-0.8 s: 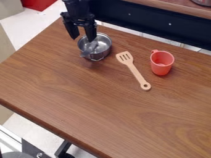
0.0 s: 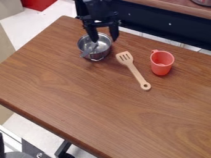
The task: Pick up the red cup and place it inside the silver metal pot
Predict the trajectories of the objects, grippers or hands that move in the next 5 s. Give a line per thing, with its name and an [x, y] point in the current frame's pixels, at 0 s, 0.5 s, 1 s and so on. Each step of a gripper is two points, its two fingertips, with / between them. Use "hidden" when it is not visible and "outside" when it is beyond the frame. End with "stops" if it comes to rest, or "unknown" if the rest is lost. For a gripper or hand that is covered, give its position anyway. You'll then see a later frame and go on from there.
red cup: [162, 62] [162, 62] [162, 62] [162, 62] [162, 62] [161, 64] [153, 65] [133, 53] [95, 25] [90, 29] [99, 35]
black robot gripper: [95, 42]/[115, 41] [116, 48]/[139, 48] [128, 52]/[151, 51] [133, 60]/[155, 60] [139, 65]/[156, 64] [146, 66]/[154, 64] [140, 67]/[145, 65] [119, 53]/[125, 52] [83, 28]/[88, 25] [79, 32]/[84, 29] [87, 39]/[92, 36]

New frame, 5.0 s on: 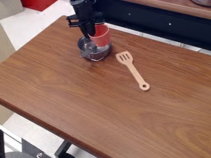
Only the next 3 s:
red cup: [99, 35] [97, 39] [96, 44] [95, 46] stops
small gray utensil: [90, 49] [89, 49] [84, 50] [83, 49] stops
black robot gripper: [87, 39]/[92, 36] [85, 42]/[90, 40] [83, 45]/[90, 44] [81, 43]/[93, 42] [79, 39]/[98, 36] [98, 44]/[119, 42] [110, 47]/[131, 46]

